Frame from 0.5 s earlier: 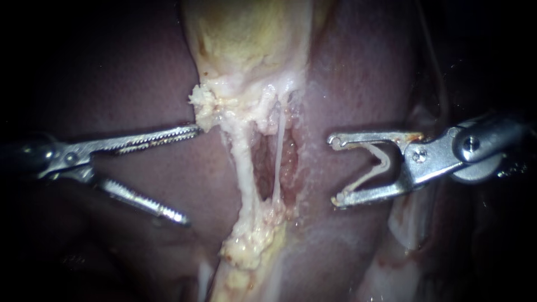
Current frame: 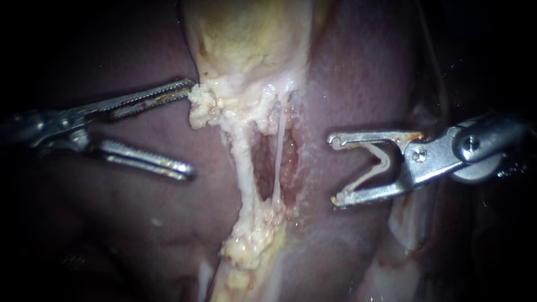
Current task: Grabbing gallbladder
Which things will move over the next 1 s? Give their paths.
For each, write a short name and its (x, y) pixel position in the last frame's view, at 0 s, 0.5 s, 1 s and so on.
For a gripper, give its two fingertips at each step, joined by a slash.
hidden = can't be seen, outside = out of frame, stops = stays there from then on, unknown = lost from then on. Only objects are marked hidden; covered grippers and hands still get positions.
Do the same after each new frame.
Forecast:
yellowish gallbladder: (248, 52) (259, 50) (248, 47)
left gripper: (193, 86)/(194, 174) (227, 87)/(236, 104) (206, 77)/(215, 86)

